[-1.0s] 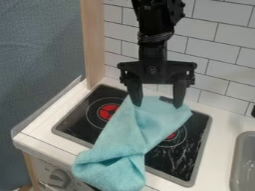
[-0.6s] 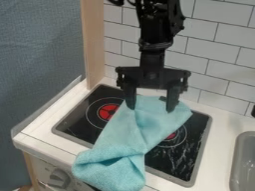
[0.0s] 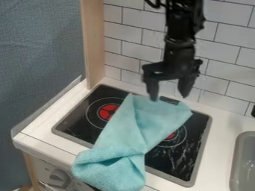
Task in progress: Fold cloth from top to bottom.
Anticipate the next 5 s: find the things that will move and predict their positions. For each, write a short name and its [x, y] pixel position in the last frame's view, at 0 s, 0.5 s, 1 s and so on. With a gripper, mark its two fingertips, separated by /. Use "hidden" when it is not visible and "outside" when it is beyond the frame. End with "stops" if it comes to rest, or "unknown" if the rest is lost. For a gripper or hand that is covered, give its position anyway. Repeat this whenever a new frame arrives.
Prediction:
light blue cloth: [129, 142] [129, 142] [129, 142] [129, 142] [131, 142] [133, 139] [133, 134] [133, 131] [127, 135] [121, 143] [119, 146]
black robot gripper: [154, 101]/[184, 98] [169, 100]/[196, 96] [170, 105]/[194, 102] [170, 107]/[194, 106] [174, 110]/[193, 109] [176, 103]/[189, 101] [174, 91]/[184, 89] [170, 84]/[177, 81] [157, 92]/[164, 89] [145, 133]/[153, 130] [139, 155]/[153, 151]

